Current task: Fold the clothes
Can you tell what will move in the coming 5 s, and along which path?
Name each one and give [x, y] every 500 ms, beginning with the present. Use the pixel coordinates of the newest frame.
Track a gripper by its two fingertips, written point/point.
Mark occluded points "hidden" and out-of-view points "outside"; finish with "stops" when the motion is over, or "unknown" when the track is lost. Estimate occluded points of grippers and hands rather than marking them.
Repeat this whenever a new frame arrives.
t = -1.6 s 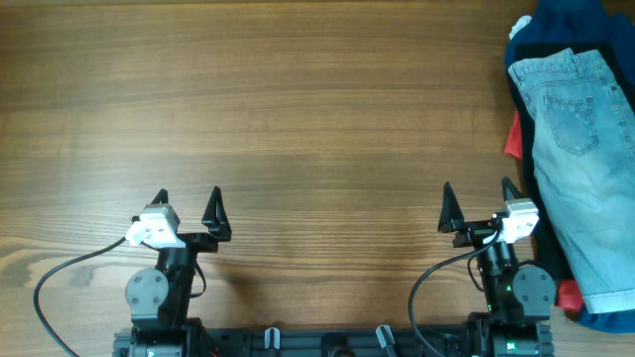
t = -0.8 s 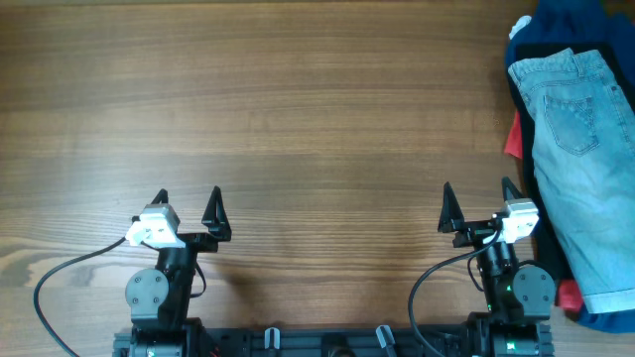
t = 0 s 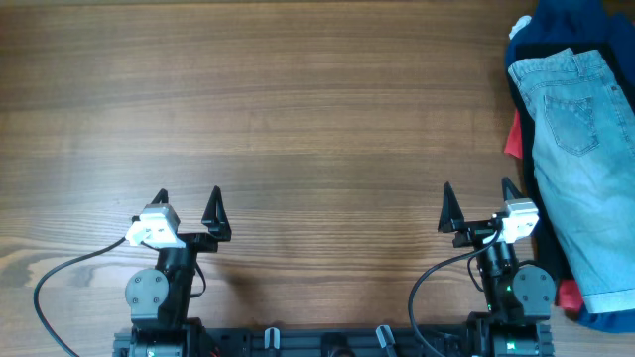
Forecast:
light blue denim shorts: [587, 169] [587, 169] [587, 169] [587, 169] [587, 169] [587, 169] [566, 164] [511, 154] [422, 163] [403, 169] [403, 169]
robot's left gripper: [166, 190]/[215, 188] [166, 190]/[215, 188] [166, 190]/[215, 188] [165, 186]/[213, 181] [165, 145]/[214, 127] [193, 155]/[236, 136] [218, 141]/[257, 130] [214, 119]/[233, 113] [187, 122]/[219, 108] [223, 74]/[269, 69] [269, 106]/[302, 103]
robot's right gripper: [449, 185]/[502, 179] [449, 185]/[502, 179] [452, 183]/[506, 177] [451, 159]/[508, 142] [432, 71]/[478, 66] [514, 50]/[556, 74] [534, 105]/[535, 105] [428, 56]/[428, 56] [310, 138]/[311, 138] [385, 104]/[429, 102] [397, 86]/[436, 77]

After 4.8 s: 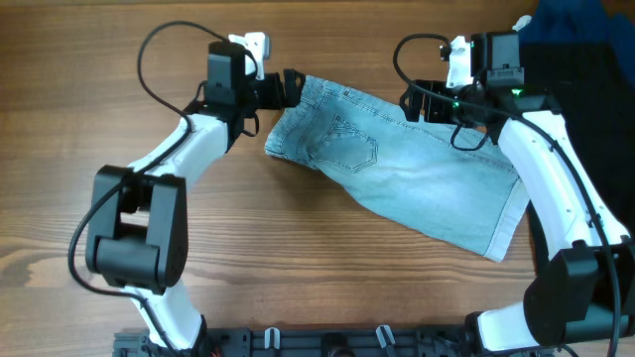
light blue denim shorts: [403, 169] [403, 169] [403, 169] [403, 169] [397, 139] [372, 131] [357, 134] [357, 134] [357, 134] [347, 144] [337, 148]
robot's left gripper: [268, 79]/[307, 79] [231, 108]/[266, 97] [217, 117]/[255, 104] [211, 119]/[249, 107] [155, 104]/[188, 84] [137, 108]/[168, 86] [172, 121]/[206, 101] [172, 122]/[208, 101] [171, 122]/[206, 101] [133, 129]/[163, 105] [145, 143]/[175, 120]
robot's right gripper: [402, 100]/[447, 101] [349, 89]/[379, 70] [326, 100]/[348, 84] [344, 93]/[344, 92] [372, 6]/[373, 6] [227, 114]/[269, 92] [375, 123]/[419, 100] [357, 145]/[382, 122] [363, 133]/[363, 133] [287, 227]/[291, 220] [315, 149]/[356, 132]

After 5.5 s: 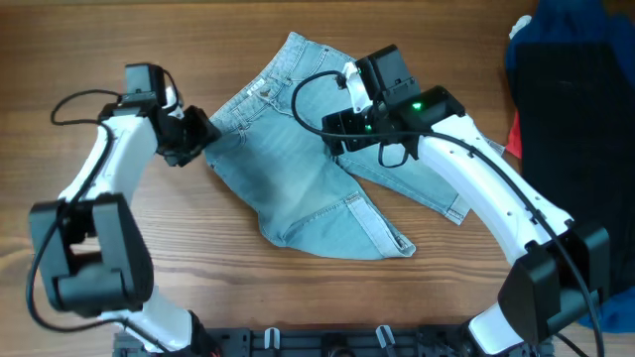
light blue denim shorts: [337, 148] [337, 148] [328, 144] [279, 127] [249, 117] [247, 117] [247, 117] [245, 121] stops
robot's left gripper: [202, 150]/[221, 135] [196, 146]/[213, 133] [202, 131]/[203, 130] [119, 44]/[151, 9] [208, 155]/[245, 139] [220, 179]/[253, 167] [226, 176]/[226, 176] [197, 230]/[197, 230] [184, 269]/[208, 251] [167, 193]/[201, 150] [163, 183]/[202, 145]
robot's right gripper: [324, 135]/[366, 120] [325, 134]/[367, 117] [328, 130]/[370, 113] [325, 111]/[370, 93] [328, 118]/[373, 100] [329, 123]/[374, 105] [330, 124]/[375, 106] [326, 129]/[370, 111] [316, 122]/[359, 103] [325, 121]/[362, 106] [350, 122]/[365, 118]

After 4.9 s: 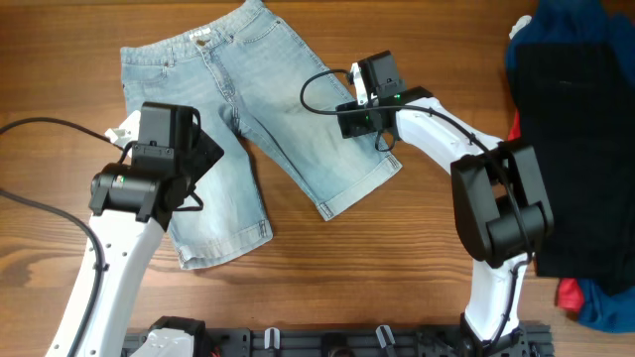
light blue denim shorts: [243, 125] [264, 127] [317, 130] [305, 130] [305, 130] [305, 130] [312, 130] [312, 130] [312, 130] [317, 132] [319, 133]
robot's left gripper: [162, 183]/[201, 145] [164, 181]/[203, 143] [178, 166]/[216, 132] [149, 167]/[184, 129] [150, 167]/[186, 130] [150, 170]/[186, 133] stops
robot's right gripper: [342, 122]/[372, 113] [399, 116]/[399, 116] [395, 114]/[421, 117] [344, 161]/[375, 156] [364, 137]/[386, 134] [378, 134]/[379, 134] [433, 121]/[470, 127] [402, 108]/[449, 112] [434, 166]/[435, 166] [350, 169]/[364, 166] [304, 228]/[326, 215]

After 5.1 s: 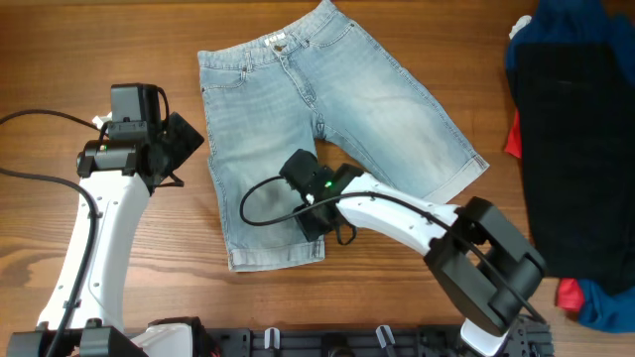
light blue denim shorts: [319, 133] [325, 150] [325, 150] [324, 150] [306, 153] [264, 161] [221, 170] [223, 169] [243, 158] [258, 152] [259, 152]
robot's left gripper: [150, 174]/[187, 137] [150, 171]/[186, 134] [180, 118]/[219, 98] [204, 125]/[230, 112] [211, 123]/[211, 123] [120, 192]/[137, 154] [62, 179]/[89, 131] [88, 160]/[124, 118] [100, 164]/[134, 123] [101, 164]/[136, 125] [97, 181]/[134, 139]
robot's right gripper: [309, 230]/[327, 219] [328, 252]/[359, 242] [354, 142]/[396, 137] [353, 142]/[395, 136] [354, 142]/[394, 136] [347, 134]/[386, 129] [346, 148]/[353, 147] [339, 138]/[347, 137] [377, 77]/[384, 77] [368, 66]/[408, 67] [303, 197]/[335, 186]

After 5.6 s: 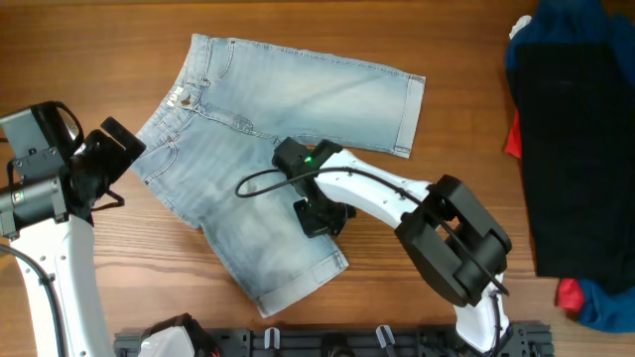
light blue denim shorts: [260, 152] [286, 147] [313, 143] [313, 143] [315, 143] [313, 137] [307, 130] [301, 142] [293, 135] [284, 134] [276, 133]
robot's left gripper: [93, 178]/[131, 137] [91, 179]/[132, 140] [119, 177]/[161, 145] [180, 192]/[207, 166] [194, 184]/[195, 183] [194, 184]/[195, 183] [175, 183]/[175, 182] [171, 200]/[171, 199] [168, 167]/[169, 166] [135, 174]/[159, 132] [125, 176]/[156, 136]
robot's right gripper: [326, 232]/[327, 232] [406, 168]/[414, 169] [384, 133]/[420, 135] [370, 214]/[394, 223] [383, 229]/[401, 239] [385, 250]/[389, 253] [429, 176]/[429, 177] [441, 135]/[441, 135] [394, 94]/[395, 94] [354, 84]/[394, 83] [367, 91]/[388, 90]

